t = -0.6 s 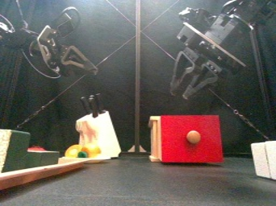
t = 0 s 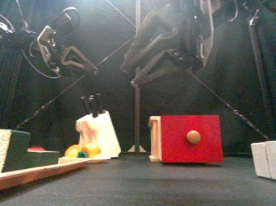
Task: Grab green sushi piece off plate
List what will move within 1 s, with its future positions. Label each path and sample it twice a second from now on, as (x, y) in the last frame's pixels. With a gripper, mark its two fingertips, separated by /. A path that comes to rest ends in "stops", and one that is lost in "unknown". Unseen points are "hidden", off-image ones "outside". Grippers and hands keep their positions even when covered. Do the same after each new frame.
right gripper: (122, 72)/(133, 84) (68, 75)/(82, 90) (0, 108)/(27, 118)

